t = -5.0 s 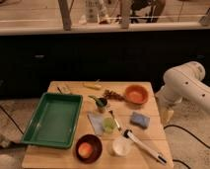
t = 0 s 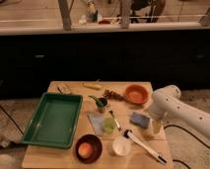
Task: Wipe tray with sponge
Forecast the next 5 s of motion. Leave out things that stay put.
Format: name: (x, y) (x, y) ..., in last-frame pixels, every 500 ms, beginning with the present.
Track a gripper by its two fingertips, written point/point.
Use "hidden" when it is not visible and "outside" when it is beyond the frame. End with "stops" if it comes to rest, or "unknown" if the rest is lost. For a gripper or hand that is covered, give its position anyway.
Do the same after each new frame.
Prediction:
robot's right gripper: (155, 134)/(144, 114) (154, 135)/(144, 115) (154, 136)/(144, 116) (154, 136)/(144, 117) (155, 136)/(144, 117) (155, 137)/(144, 117) (156, 137)/(145, 118) (156, 137)/(145, 118) (155, 136)/(144, 117) (151, 136)/(142, 116) (143, 135)/(135, 115)

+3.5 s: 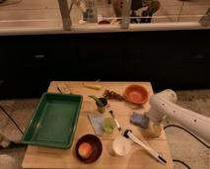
blue sponge: (140, 120) (140, 120) (140, 120) (138, 120) (136, 121) (132, 122) (129, 122) (125, 123) (122, 123) (118, 124) (114, 124)
robot's right gripper: (156, 137)/(145, 118) (155, 136)/(144, 117) (151, 136)/(142, 116) (143, 135)/(135, 115) (140, 128)/(137, 120) (138, 124)/(138, 123) (138, 122)/(137, 121) (134, 122)/(134, 120) (130, 121)/(129, 120) (126, 122)/(125, 121) (120, 125)/(119, 123)

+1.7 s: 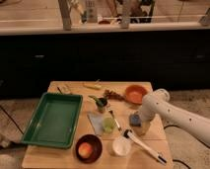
blue sponge: (138, 121) (135, 121) (131, 122) (127, 122) (124, 123) (120, 123) (117, 124) (113, 124) (109, 125) (106, 126) (102, 126)
robot's right gripper: (141, 132)/(135, 117) (139, 125)/(138, 122) (138, 124)/(138, 123) (137, 122)/(136, 121) (133, 122)/(132, 121) (129, 122)/(128, 121) (124, 123)/(123, 122) (117, 125)/(116, 124) (114, 125)/(113, 122) (114, 126)/(111, 121) (108, 125)/(106, 122)

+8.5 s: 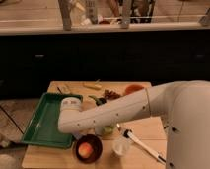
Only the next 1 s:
blue sponge: (78, 132) (75, 132) (71, 132)
robot's right gripper: (79, 131)/(78, 130) (76, 132)/(75, 131) (72, 131)/(71, 130)

